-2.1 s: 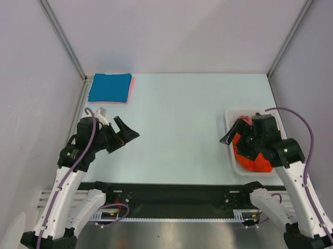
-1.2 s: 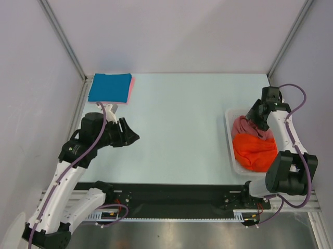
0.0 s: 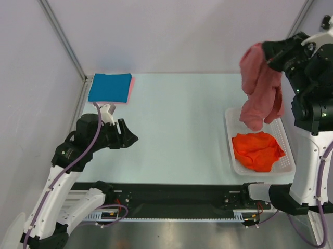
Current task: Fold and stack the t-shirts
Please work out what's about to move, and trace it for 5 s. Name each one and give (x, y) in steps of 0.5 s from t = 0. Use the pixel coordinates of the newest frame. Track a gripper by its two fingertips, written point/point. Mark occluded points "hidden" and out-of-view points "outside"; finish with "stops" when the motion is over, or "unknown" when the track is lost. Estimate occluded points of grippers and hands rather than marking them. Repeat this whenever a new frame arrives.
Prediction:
salmon pink t-shirt: (262, 87) (164, 121) (141, 160) (141, 161) (154, 151) (190, 137) (202, 141) (173, 146) stops
robot's left gripper: (127, 138)/(137, 137) (110, 133)/(125, 132) (115, 141)/(132, 139) (117, 141)/(133, 139) (114, 140)/(130, 138) (114, 135)/(130, 133) (107, 138)/(123, 136) (119, 153)/(134, 150) (149, 159)/(164, 155) (156, 156)/(170, 152) (160, 150)/(160, 150)
robot's right gripper: (265, 43)/(265, 43) (176, 72)/(184, 72) (175, 154)/(188, 151) (160, 188)/(171, 184) (162, 160)/(162, 160) (202, 106)/(202, 106) (162, 93)/(162, 93) (150, 113)/(161, 115) (197, 167)/(207, 166) (192, 171)/(202, 170) (197, 169)/(198, 169)

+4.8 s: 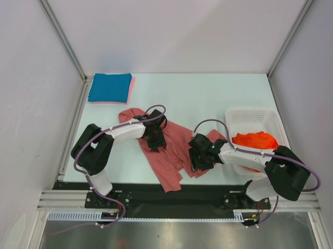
salmon pink t-shirt: (171, 146) (170, 143) (159, 148) (163, 141) (161, 135) (161, 135) (161, 135) (158, 135) (155, 136) stops
robot's left gripper: (159, 151)/(165, 149) (140, 139)/(140, 139) (109, 140)/(109, 140) (105, 127)/(105, 127) (92, 124)/(107, 115) (100, 148)/(114, 137) (105, 152)/(118, 143) (99, 148)/(113, 138) (98, 145)/(112, 137) (101, 147)/(114, 139) (102, 148)/(115, 140)
robot's right gripper: (193, 171)/(201, 169) (200, 157)/(200, 157) (206, 134)/(206, 134) (205, 107)/(205, 107) (196, 99)/(206, 99) (200, 145)/(208, 145) (202, 145)/(203, 145) (203, 144)/(203, 144) (193, 127)/(199, 127) (205, 144)/(208, 144) (204, 140)/(210, 142)

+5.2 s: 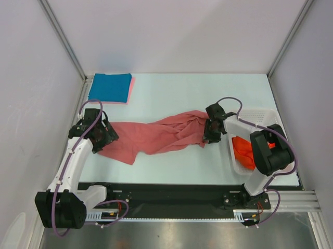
salmon pink t-shirt: (153, 136) (153, 136) (153, 136) (153, 136) (153, 136) (153, 136) (153, 136) (154, 135) (154, 132) (149, 127) (141, 127)
robot's left gripper: (102, 148)/(115, 140) (102, 149)/(115, 140) (94, 165)/(101, 154) (93, 161)/(100, 153) (95, 159)/(100, 152) (95, 155)/(99, 150) (95, 152)/(99, 146) (96, 153)/(100, 149) (97, 150)/(97, 150) (77, 114)/(77, 114) (69, 103)/(69, 103)
robot's right gripper: (204, 141)/(209, 142) (206, 140)/(206, 140) (208, 134)/(208, 134) (206, 135)/(206, 135) (206, 136)/(206, 136) (206, 136)/(206, 136) (205, 137)/(205, 137) (205, 137)/(205, 137) (207, 136)/(207, 136) (213, 121)/(213, 121) (213, 113)/(213, 113)

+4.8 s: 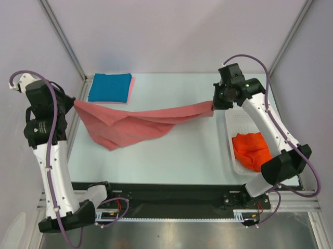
salmon pink t-shirt: (137, 122) (148, 135) (158, 140) (158, 141) (158, 140) (157, 140) (151, 129) (135, 104) (125, 122) (128, 148) (154, 138)
robot's left gripper: (67, 97)/(67, 97) (79, 120)/(79, 120) (88, 131)/(88, 131) (88, 131)/(88, 131) (88, 130)/(88, 130) (88, 130)/(88, 130) (73, 107)/(73, 107) (26, 52)/(26, 52) outside (25, 39)/(25, 39) (104, 79)/(104, 79)
robot's right gripper: (214, 108)/(214, 108) (211, 143)/(211, 143) (209, 156)/(211, 157) (208, 157)/(209, 157) (210, 154)/(210, 154) (210, 154)/(210, 154) (210, 126)/(210, 126) (225, 73)/(225, 73) (264, 92)/(264, 92) (216, 80)/(216, 80) (203, 89)/(203, 89)

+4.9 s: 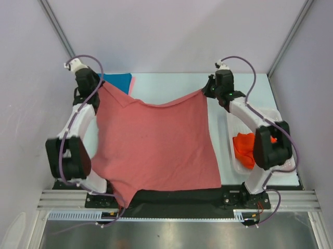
salmon pink t-shirt: (153, 143) (155, 126) (155, 125) (154, 125) (154, 123) (154, 121) (154, 121) (154, 122) (150, 116) (139, 104) (126, 108)
robot's left gripper: (97, 76)/(97, 76) (109, 61)/(109, 61) (111, 61)/(111, 61) (110, 59)/(110, 59) (111, 55)/(111, 55) (109, 50)/(109, 50) (108, 46)/(108, 46) (108, 53)/(108, 53) (92, 38)/(92, 38) (65, 28)/(65, 28) outside
robot's right gripper: (204, 90)/(204, 90) (204, 75)/(204, 75) (205, 75)/(205, 75) (207, 85)/(207, 85) (210, 85)/(210, 85) (212, 82)/(212, 82) (212, 80)/(212, 80) (212, 82)/(212, 82) (211, 73)/(211, 73) (222, 52)/(222, 52) (262, 76)/(262, 76)

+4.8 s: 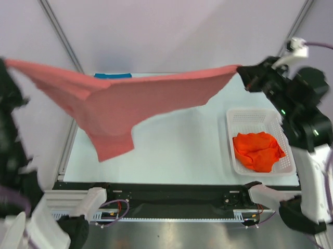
salmon pink t-shirt: (122, 100) (133, 126) (143, 146) (150, 135) (156, 125) (155, 121) (155, 118) (155, 122) (155, 125) (155, 129) (155, 130)
robot's left gripper: outside outside (61, 61)/(61, 61) (99, 71)/(99, 71) (102, 56)/(102, 56) (100, 37)/(100, 37) (107, 58)/(107, 58) (101, 58)/(101, 58) (106, 81)/(106, 81) (106, 93)/(106, 93) (101, 109)/(110, 101)
robot's right gripper: (240, 67)/(240, 67) (262, 84)/(262, 84) (213, 81)/(213, 81) (205, 78)/(205, 78) (205, 73)/(205, 73) (210, 67)/(210, 67) (209, 69)/(209, 69) (209, 76)/(209, 76) (210, 83)/(210, 83) (210, 90)/(210, 90) (206, 97)/(210, 98)

